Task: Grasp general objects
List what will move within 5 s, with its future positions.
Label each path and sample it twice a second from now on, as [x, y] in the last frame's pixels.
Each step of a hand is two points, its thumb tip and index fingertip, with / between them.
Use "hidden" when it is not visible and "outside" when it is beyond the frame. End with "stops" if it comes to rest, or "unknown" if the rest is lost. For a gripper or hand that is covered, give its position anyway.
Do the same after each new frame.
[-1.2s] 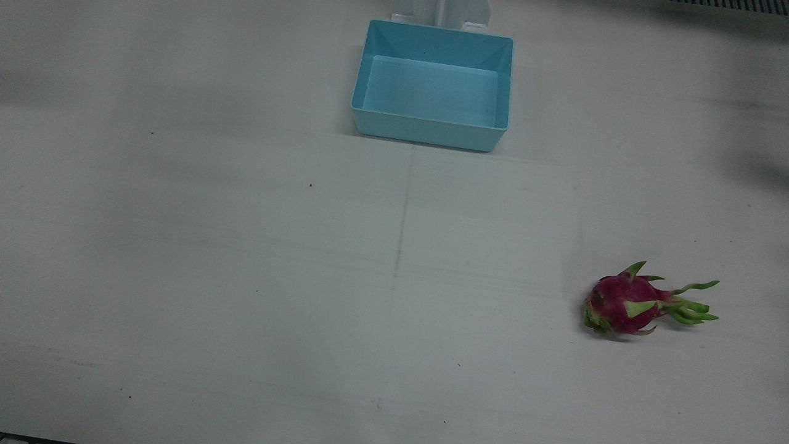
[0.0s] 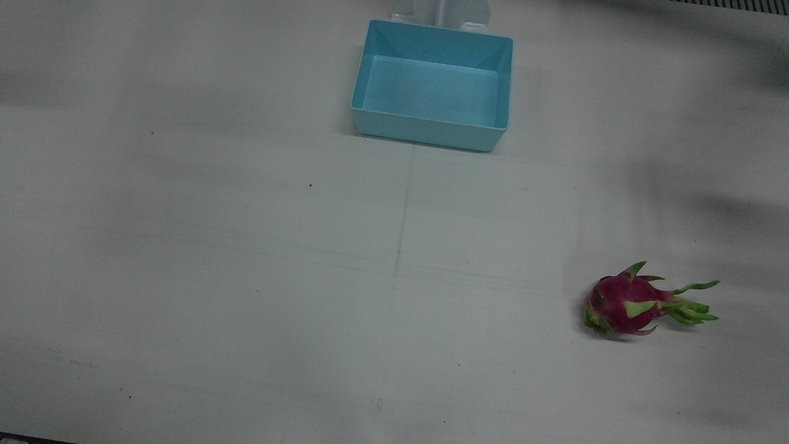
pink dragon fruit: [636, 303] [636, 303] [636, 303] [634, 301] [632, 297] [630, 287] [629, 275] [628, 263] [586, 250] [551, 180] [519, 66]
white five-fingered robot hand: outside outside [657, 248]/[616, 335] [654, 251]/[613, 333] [650, 255]/[607, 329] [647, 254]/[607, 316] [645, 250]/[610, 300] [642, 246]/[613, 283] [609, 231]/[560, 264] [578, 160]/[513, 186] [556, 53]/[478, 70]

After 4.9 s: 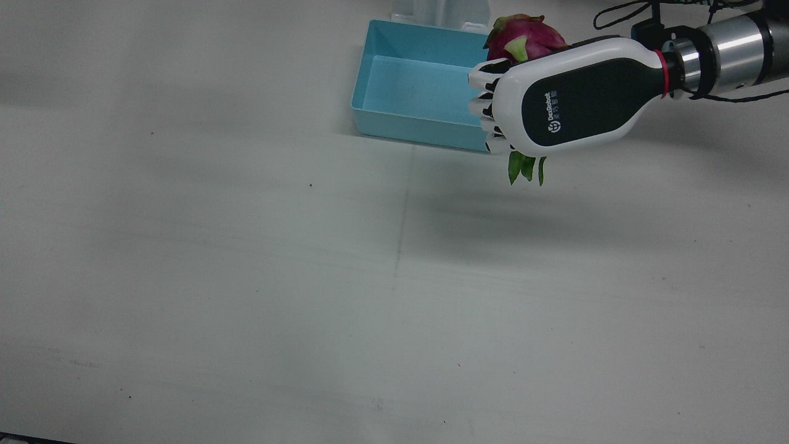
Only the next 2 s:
pink dragon fruit: [525, 72] [476, 28] [442, 9] [437, 36] [432, 63]
white five-fingered robot hand: [556, 53]/[478, 70] outside outside outside [567, 62]/[499, 100]

